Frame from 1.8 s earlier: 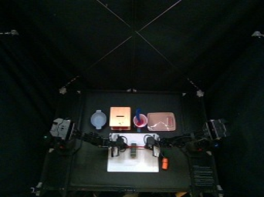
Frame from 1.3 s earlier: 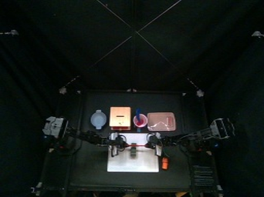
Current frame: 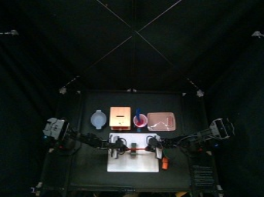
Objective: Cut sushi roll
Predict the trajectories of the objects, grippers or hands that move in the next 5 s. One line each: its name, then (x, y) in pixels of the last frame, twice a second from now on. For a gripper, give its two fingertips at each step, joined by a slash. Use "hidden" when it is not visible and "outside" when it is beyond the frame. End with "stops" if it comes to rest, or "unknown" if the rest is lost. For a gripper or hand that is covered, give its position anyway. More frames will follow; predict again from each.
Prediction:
red cutter blade: (137, 149) (136, 150) (136, 150) (136, 150) (136, 151) (136, 151) (136, 152) (137, 152) (136, 154) stops
left gripper: (130, 148)/(130, 150) (130, 149)/(130, 151) (130, 149)/(130, 151) (130, 150)/(130, 151) (130, 150)/(130, 152) (131, 151)/(131, 153) (131, 152)/(131, 153) (131, 152)/(131, 154) (130, 154)/(130, 155) stops
right gripper: (145, 148)/(145, 150) (144, 149)/(144, 151) (144, 149)/(144, 151) (144, 149)/(144, 151) (144, 150)/(144, 152) (144, 150)/(144, 152) (144, 151)/(144, 153) (145, 151)/(145, 153) (145, 153)/(145, 154) (145, 154)/(145, 156) (145, 155)/(145, 157)

